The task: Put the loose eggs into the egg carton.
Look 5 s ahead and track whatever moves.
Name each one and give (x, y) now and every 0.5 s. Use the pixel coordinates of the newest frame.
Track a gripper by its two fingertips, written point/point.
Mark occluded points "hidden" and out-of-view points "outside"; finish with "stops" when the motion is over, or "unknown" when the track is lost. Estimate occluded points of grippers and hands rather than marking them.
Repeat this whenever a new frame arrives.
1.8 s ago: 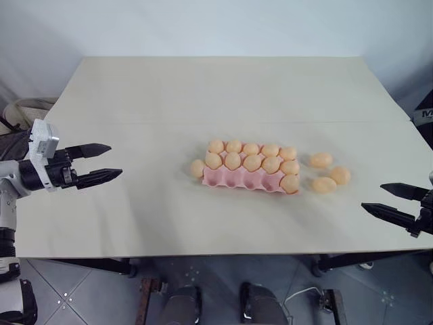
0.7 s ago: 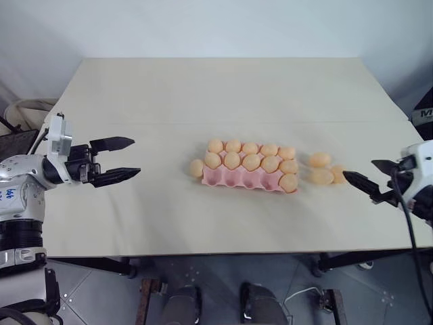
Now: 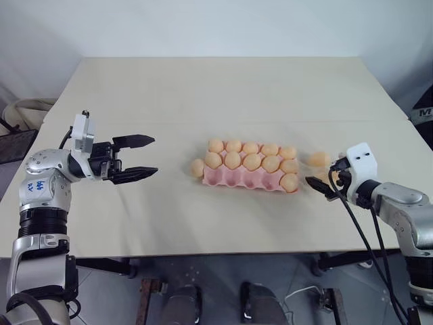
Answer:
beige egg: (324, 177) (322, 166) (319, 155) (284, 164) (265, 174) (268, 176) (270, 179) (270, 179) stops
beige egg: hidden hidden hidden (355, 166) (353, 167) (351, 169) (348, 172) (348, 172) (343, 169) stops
left gripper: (155, 139)/(158, 169) (156, 141)/(159, 170) (157, 143)/(160, 172) (157, 144)/(159, 174) (155, 143)/(158, 175) (152, 143)/(155, 174) (150, 143)/(153, 174) (146, 146)/(149, 177) (150, 149)/(152, 180) (148, 153)/(153, 185) (148, 152)/(154, 183)
right gripper: (332, 167)/(305, 177) (328, 157)/(305, 167) (324, 148)/(305, 157) (288, 158)/(270, 168) (289, 163)/(270, 176) (323, 159)/(302, 176) (358, 155)/(333, 175) (397, 171)/(369, 187) (403, 172)/(372, 181) (359, 158)/(334, 164) (350, 160)/(324, 165)

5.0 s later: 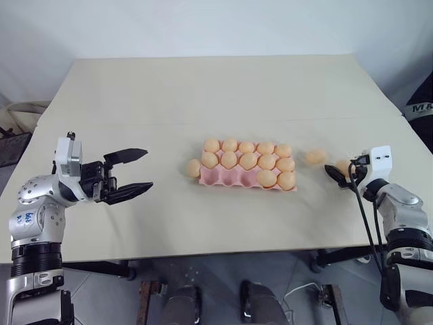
beige egg: (267, 178) (262, 177) (262, 177) hidden hidden (265, 177) (263, 177) (262, 176) (261, 175) (257, 174) (255, 174)
beige egg: (344, 168) (344, 164) (291, 165) (247, 167) (241, 174) (245, 177) (244, 177) (243, 176) (242, 176) (239, 175) (237, 175)
beige egg: (315, 156) (311, 155) (311, 155) (310, 154) (306, 152) (314, 153) (312, 153) (310, 153) (308, 153) (307, 152) (304, 144)
beige egg: (194, 168) (190, 169) (190, 169) (189, 169) (185, 169) (186, 167) (178, 167) (169, 166) stops
right gripper: (350, 160)/(324, 165) (350, 159)/(328, 162) (296, 158)/(277, 166) (251, 157)/(234, 170) (241, 158)/(224, 178) (302, 134)/(279, 156) (349, 144)/(322, 161) (370, 158)/(341, 169) (343, 144)/(317, 153) (322, 142)/(298, 149) (313, 145)/(296, 150)

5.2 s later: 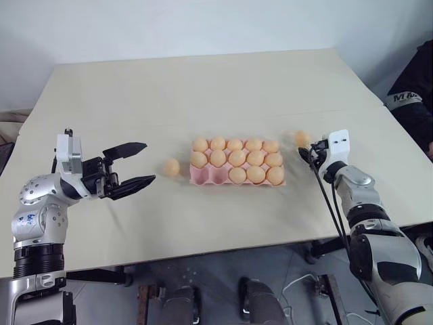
beige egg: (302, 139) (280, 115) (254, 120) (252, 136) (276, 133) (302, 142) (320, 157) (329, 174) (334, 173) (322, 152) (245, 148)
beige egg: (172, 167) (158, 168) (142, 172) (124, 177) hidden hidden (39, 164) (28, 141) (21, 133) (41, 156) (57, 169)
right gripper: (311, 144)/(298, 148) (306, 133)/(296, 137) (296, 116)/(285, 121) (294, 106)/(270, 114) (281, 108)/(260, 116) (293, 113)/(271, 119) (329, 129)/(304, 133) (338, 159)/(312, 163) (344, 171)/(318, 173) (331, 149)/(307, 152) (252, 139)/(230, 150)

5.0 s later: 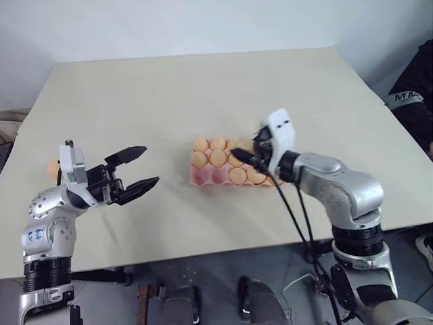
beige egg: (245, 148) (218, 169) (217, 174) (218, 175) (214, 175) (217, 175) (219, 175) (220, 177) (220, 177) (223, 176) (224, 176)
beige egg: (57, 169) hidden (68, 173) (69, 175) (64, 177) (66, 175) (66, 172) (68, 173) (68, 169) (112, 137) (158, 142)
left gripper: (147, 148)/(160, 177) (139, 153)/(154, 182) (133, 152)/(150, 181) (96, 145)/(124, 167) (1, 179)/(45, 175) (6, 186)/(30, 181) (34, 168)/(69, 163) (60, 168)/(89, 163) (70, 161)/(84, 160) (122, 127)/(132, 129) (171, 133)/(179, 139)
right gripper: (252, 139)/(230, 150) (225, 162)/(208, 174) (219, 157)/(202, 179) (286, 110)/(269, 139) (332, 147)/(323, 173) (334, 141)/(324, 167) (331, 140)/(321, 167) (329, 140)/(319, 167) (330, 137)/(319, 162) (330, 134)/(317, 160) (332, 141)/(318, 168)

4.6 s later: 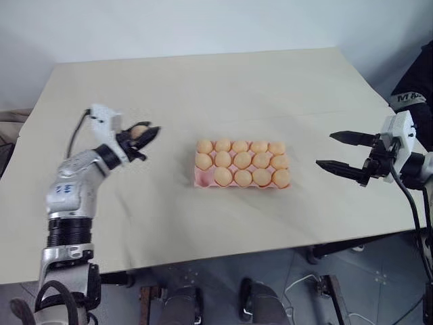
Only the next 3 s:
beige egg: (140, 133) (163, 144) (185, 156) (204, 167) (205, 176) stops
left gripper: (151, 123)/(161, 127) (176, 136)/(184, 142) (200, 149)/(206, 156) (219, 157)/(225, 169) (206, 148)/(216, 169) (153, 139)/(164, 162) (131, 152)/(141, 175)
right gripper: (329, 135)/(315, 162) (333, 142)/(319, 170) (338, 149)/(323, 177) (342, 155)/(325, 183) (343, 154)/(327, 182) (345, 153)/(330, 181) (339, 149)/(325, 175)

